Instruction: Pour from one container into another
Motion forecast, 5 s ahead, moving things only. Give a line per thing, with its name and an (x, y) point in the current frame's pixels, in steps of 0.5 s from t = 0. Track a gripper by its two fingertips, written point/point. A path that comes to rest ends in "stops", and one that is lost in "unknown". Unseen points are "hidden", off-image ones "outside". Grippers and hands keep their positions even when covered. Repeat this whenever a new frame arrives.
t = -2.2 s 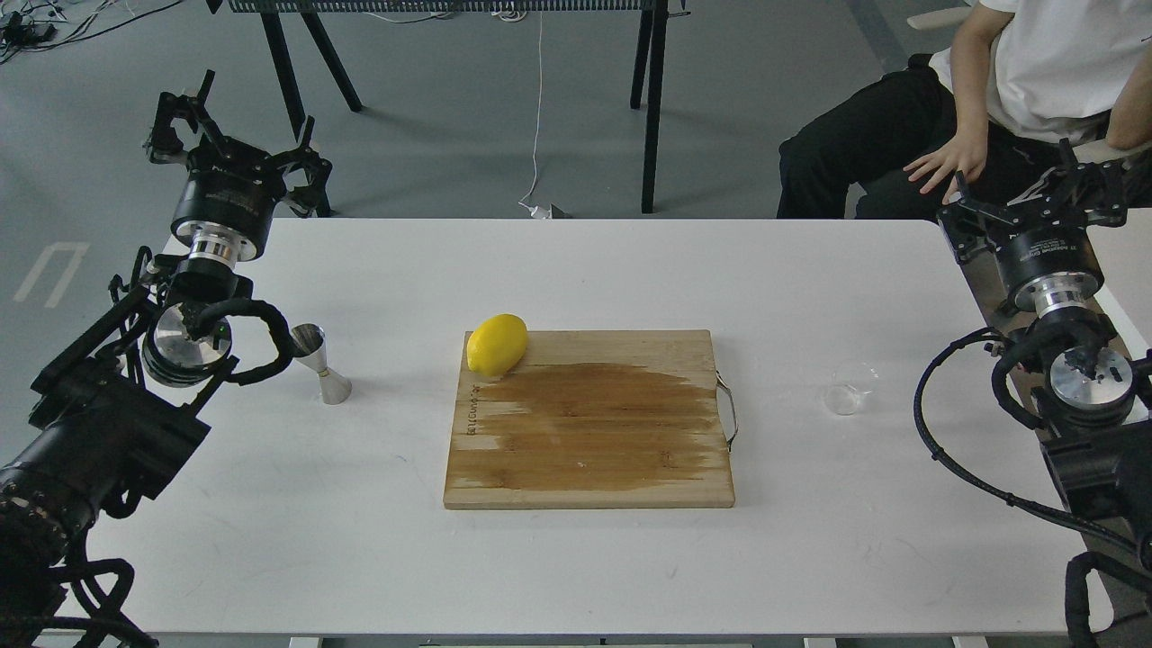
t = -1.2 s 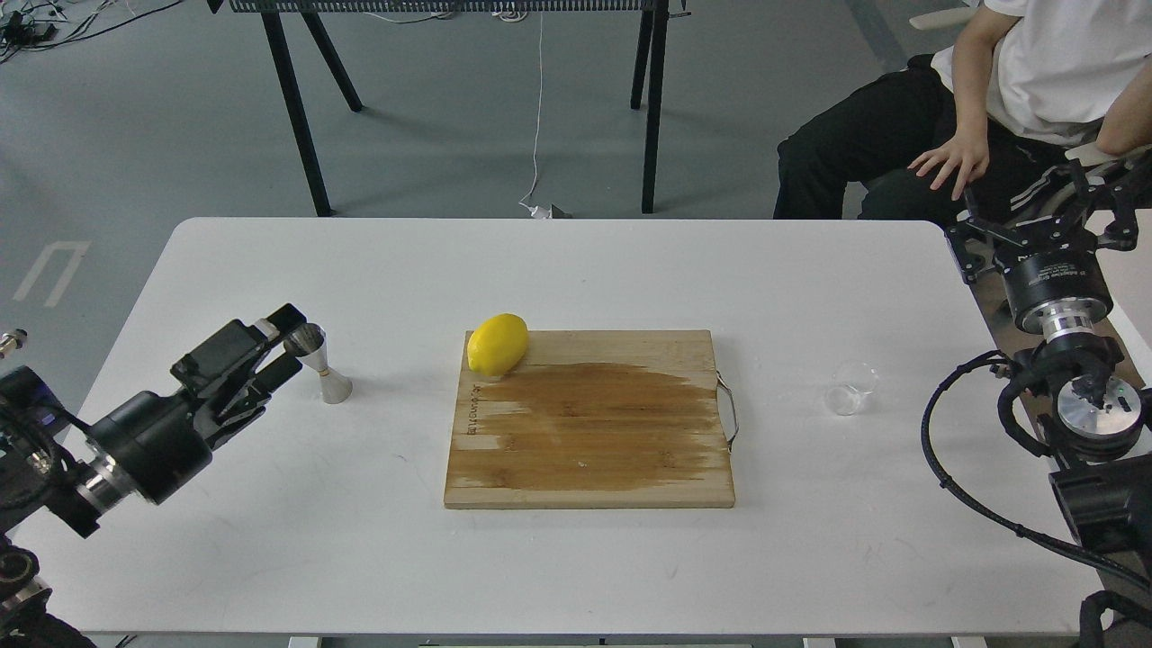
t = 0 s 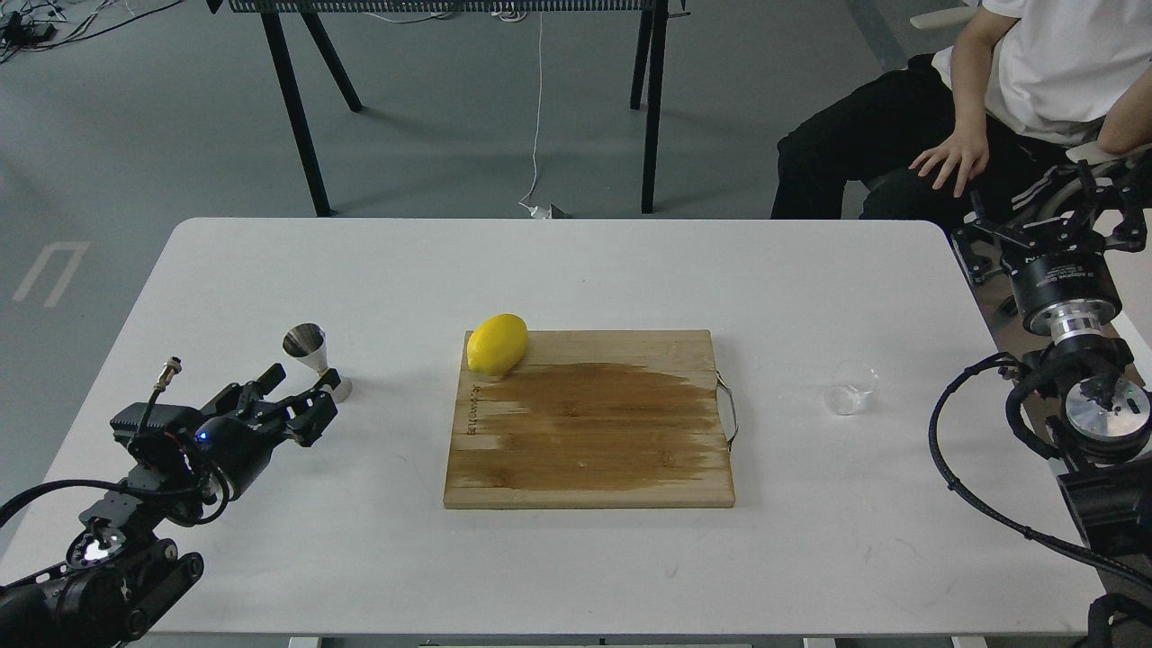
steel jigger: (319, 364) (319, 359) (327, 346) (394, 279) (493, 295) (562, 328) (599, 355) (577, 367) stops
robot's left gripper: (338, 374)/(288, 368) (340, 360)/(317, 358) (335, 352)/(328, 351) (415, 284)/(408, 281) (599, 304)/(594, 297) (608, 352)/(601, 346) (610, 361)/(599, 352) (594, 375)/(577, 360) (603, 383)/(566, 350) (603, 405)/(563, 367) (498, 417)/(464, 376)
robot's right gripper: (1085, 163)/(985, 189) (1087, 161)/(986, 187) (1084, 156)/(984, 183) (1100, 151)/(997, 179) (1135, 152)/(1029, 180) (1142, 151)/(1034, 179) (1143, 153)/(1035, 180) (1147, 153)/(1039, 180) (1147, 153)/(1039, 180) (1149, 153)/(1040, 181) outside/(1128, 184)

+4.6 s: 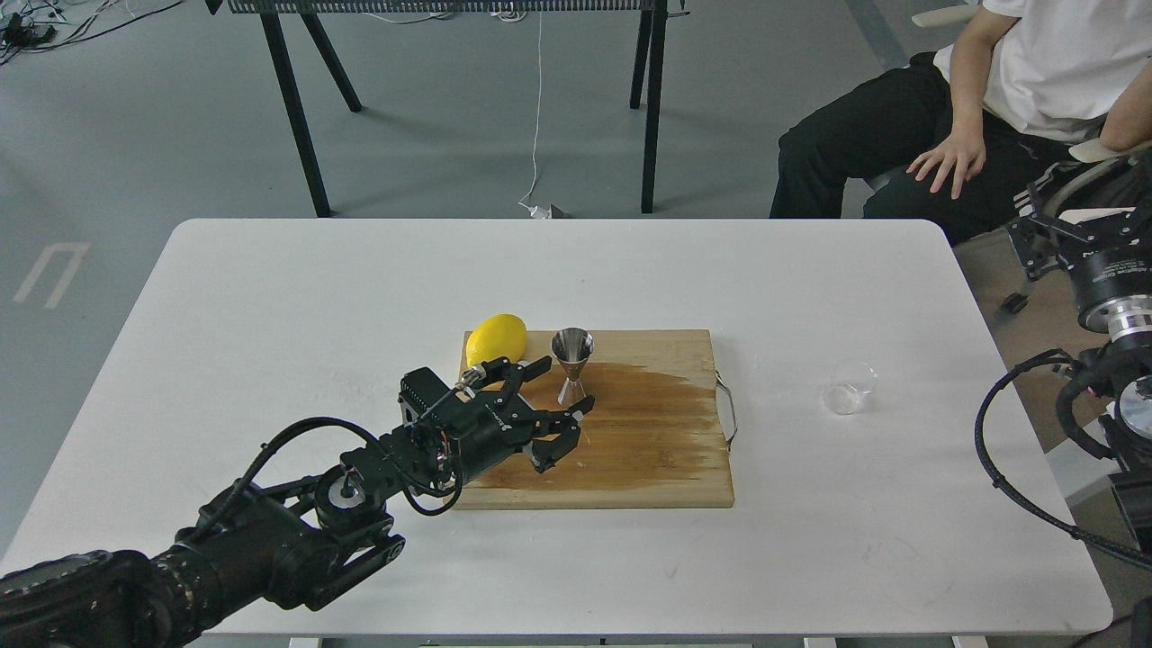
small clear glass cup: (851, 387) (851, 387) (851, 387) (851, 387) (851, 387) (854, 387) (849, 384) (839, 377) (780, 319) (697, 272) (626, 277)
robot's left gripper: (585, 405)/(546, 367) (484, 386)/(444, 351) (381, 118)/(396, 176) (270, 73)/(347, 133) (270, 65)/(348, 125) (270, 68)/(347, 129) (271, 67)/(347, 127) (267, 59)/(344, 120) (263, 58)/(340, 119) (252, 54)/(330, 116) (252, 55)/(330, 116)
robot's right gripper: (1150, 155)/(1042, 182) outside/(1138, 194) outside/(1056, 283) (1005, 388)/(922, 394) (917, 395)/(845, 401) (884, 393)/(821, 398) (859, 369)/(830, 372) (851, 372)/(828, 374) (798, 300)/(774, 310) (676, 236)/(659, 260) (617, 251)/(609, 277)

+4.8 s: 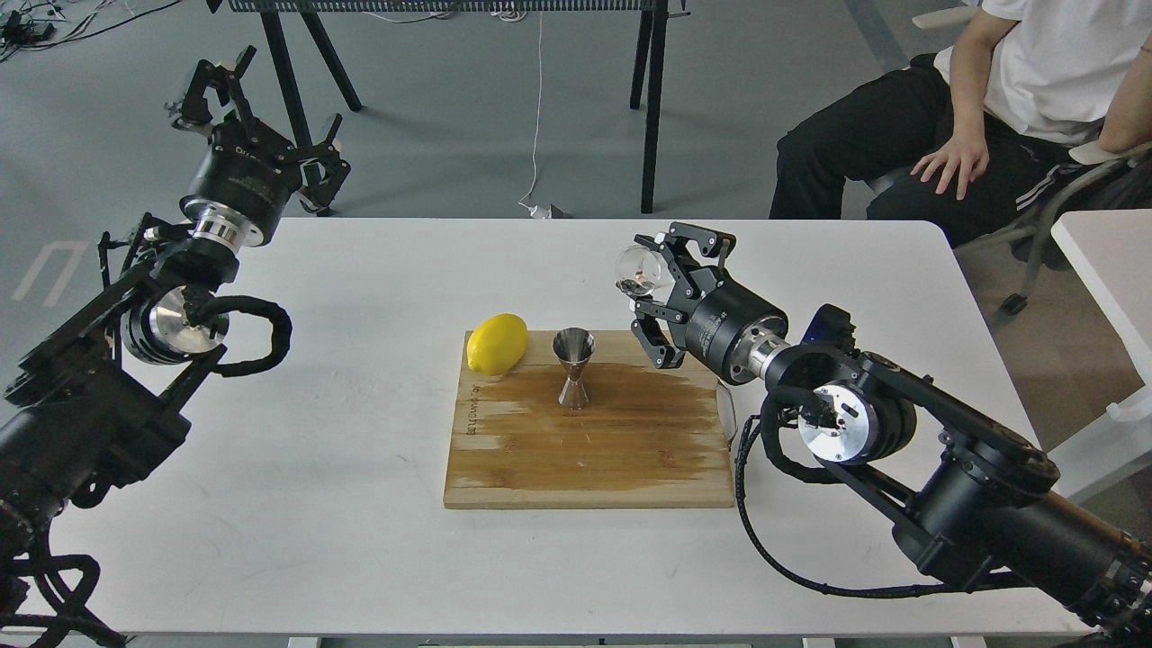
small clear glass cup: (641, 272) (601, 284) (585, 302) (567, 307) (575, 300) (570, 294) (619, 275) (763, 284) (858, 340) (862, 360) (859, 365)
robot's right gripper: (637, 241)/(626, 267) (586, 260)/(583, 285) (571, 279)/(574, 301) (543, 299)/(550, 318) (558, 291)/(568, 307) (540, 286)/(553, 299) (599, 253)/(606, 272) (766, 258)/(747, 280) (868, 325)/(844, 335) (876, 340)/(843, 348) (877, 342)/(834, 354)

